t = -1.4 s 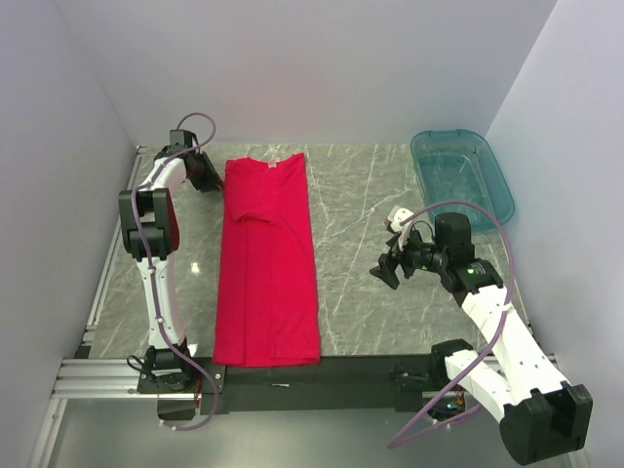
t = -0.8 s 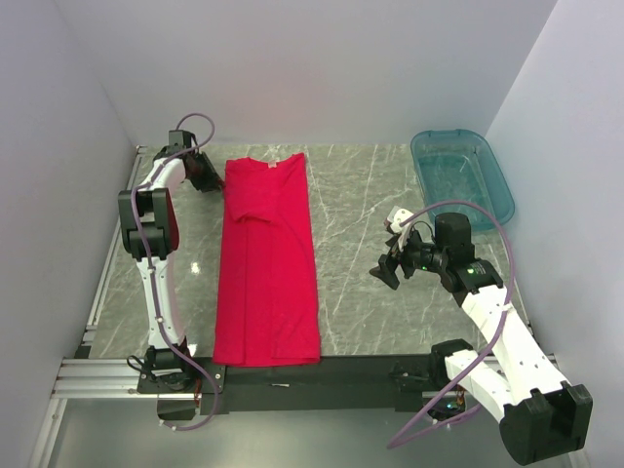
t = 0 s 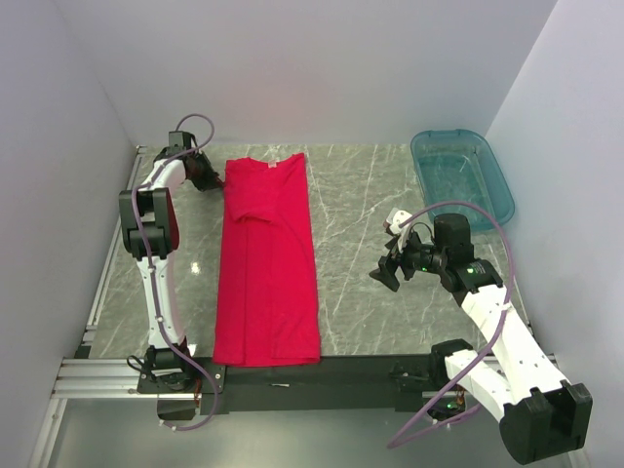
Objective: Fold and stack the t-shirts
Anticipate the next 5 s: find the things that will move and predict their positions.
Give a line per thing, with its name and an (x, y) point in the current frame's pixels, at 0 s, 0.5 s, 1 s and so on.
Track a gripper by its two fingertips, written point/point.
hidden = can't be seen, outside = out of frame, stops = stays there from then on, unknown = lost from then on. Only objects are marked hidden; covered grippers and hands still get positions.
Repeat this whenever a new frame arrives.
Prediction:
robot's left gripper: (223, 185)/(223, 185) (223, 177)/(223, 177) (232, 173)/(232, 173) (265, 179)/(266, 178) (263, 186)/(274, 183) (245, 183)/(256, 180) (239, 192)/(241, 192) (244, 200)/(244, 200) (243, 197)/(244, 197) (242, 204)/(244, 204) (172, 197)/(199, 183)
robot's right gripper: (370, 273)/(385, 247) (369, 274)/(384, 248) (369, 274)/(384, 248) (369, 276)/(384, 249) (369, 277)/(383, 250) (369, 277)/(383, 251) (369, 277)/(383, 251) (369, 278)/(383, 252) (369, 278)/(383, 253) (369, 280)/(382, 254) (339, 342)/(326, 308)

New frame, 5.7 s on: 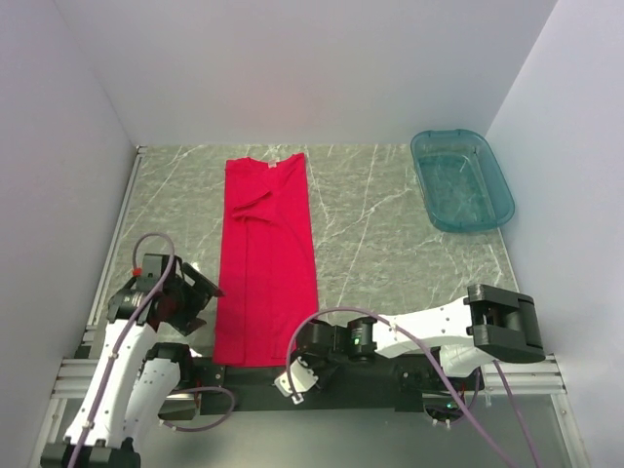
robot's left gripper: (205, 320)/(223, 294) (214, 342)/(235, 317) (216, 346)/(237, 321) (219, 345)/(240, 322) (224, 362)/(244, 343) (228, 349)/(250, 334) (234, 355)/(253, 342) (242, 291)/(262, 278) (222, 214)/(236, 204) (227, 192)/(234, 188) (232, 178)/(232, 178)
robot's right gripper: (314, 364)/(302, 348) (312, 362)/(307, 356) (310, 342)/(309, 340) (313, 327)/(313, 327) (314, 330)/(314, 330) (314, 327)/(314, 327) (316, 324)/(316, 324) (325, 340)/(313, 308) (337, 256)/(348, 233) stops

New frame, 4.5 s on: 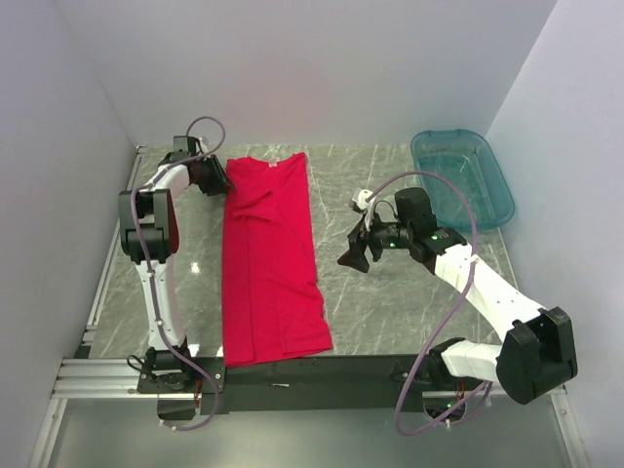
red t-shirt: (271, 260) (264, 251) (260, 245) (260, 245) (263, 245) (280, 244) (294, 243) stops
robot's left gripper: (228, 191)/(234, 188) (232, 177)/(232, 177) (218, 177)/(232, 167) (145, 197)/(165, 179) (173, 233)/(189, 215) (179, 239)/(195, 222) (196, 254)/(209, 236) (260, 297)/(280, 297) (295, 313)/(299, 348) (282, 330)/(280, 351) (281, 328)/(280, 344)
robot's right gripper: (337, 261)/(347, 238) (339, 260)/(348, 237) (323, 304)/(322, 276) (295, 240)/(311, 228) (293, 229)/(309, 230) (302, 232)/(302, 232) (329, 216)/(334, 217) (350, 257)/(359, 238) (364, 294)/(361, 259) (364, 298)/(361, 263) (366, 302)/(362, 267)

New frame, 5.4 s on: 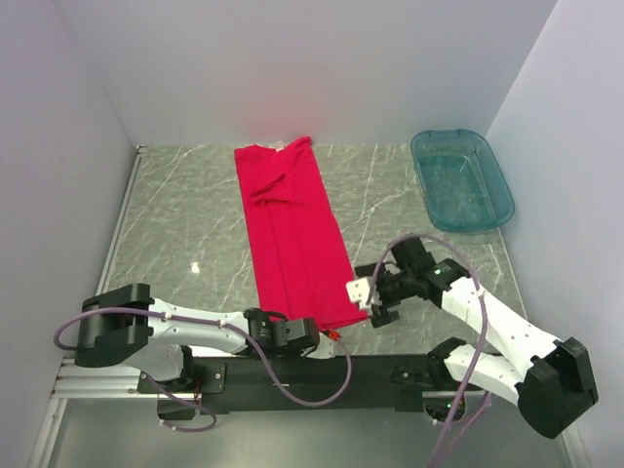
red t-shirt: (294, 243) (294, 243) (293, 241) (291, 233) (289, 217) (288, 209) stops
robot's left gripper: (284, 333)/(284, 333) (282, 332)/(282, 332) (281, 332)/(281, 332) (276, 308)/(276, 308) (263, 232)/(263, 232) (260, 217)/(260, 217) (261, 210)/(261, 210) (242, 178)/(263, 202) (267, 255)/(269, 284) (269, 257)/(270, 273) (268, 264)/(268, 264)
robot's right gripper: (367, 316)/(357, 283) (362, 330)/(352, 312) (353, 316)/(351, 313) (342, 282)/(342, 282) (327, 223)/(327, 223) (317, 204)/(317, 204) (317, 199)/(317, 199) (324, 210)/(335, 195) (339, 268)/(333, 250) (338, 256)/(335, 242) (337, 252)/(336, 251)

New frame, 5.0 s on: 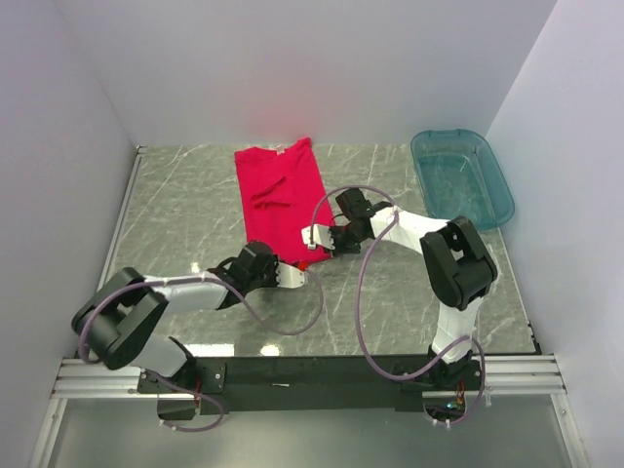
red t-shirt: (285, 206) (297, 240) (305, 242) (300, 220) (298, 212) (296, 203) (296, 201) (296, 199) (297, 206) (303, 231) (305, 243)
robot's left gripper: (268, 264)/(268, 264) (290, 313)/(290, 313) (278, 276)/(278, 276) (265, 202)/(265, 202) (263, 191)/(263, 191) (267, 173)/(267, 173) (271, 168)/(271, 168) (272, 168)/(272, 168) (274, 189)/(274, 189) (290, 272)/(290, 272) (297, 342)/(297, 342)
robot's right gripper: (337, 253)/(337, 252) (363, 288)/(362, 288) (348, 249)/(347, 249) (320, 186)/(320, 186) (320, 176)/(320, 176) (324, 173)/(324, 172) (331, 176)/(331, 176) (332, 177)/(332, 177) (335, 205)/(335, 204) (352, 285)/(352, 285) (368, 322)/(368, 321)

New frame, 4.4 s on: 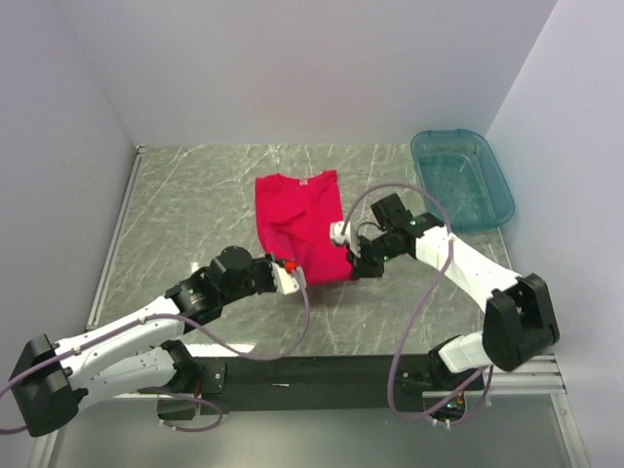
red t-shirt: (302, 229) (305, 241) (307, 253) (303, 244) (303, 237) (302, 232) (302, 231) (299, 229) stops
robot's left gripper: (288, 262)/(288, 262) (297, 337)/(297, 337) (292, 323)/(292, 323) (261, 226)/(261, 226) (268, 203)/(268, 203) (265, 204)/(265, 204) (261, 208)/(261, 208) (241, 187)/(258, 202) (249, 168)/(259, 169) (256, 212)/(261, 210) (231, 201)/(241, 196)
robot's right gripper: (350, 277)/(350, 277) (366, 320)/(366, 319) (364, 298)/(364, 297) (327, 202)/(327, 202) (330, 196)/(330, 195) (327, 191)/(327, 190) (325, 191)/(325, 190) (322, 182)/(337, 168) (317, 231)/(318, 229) (321, 246)/(323, 245) (330, 238)/(334, 235)

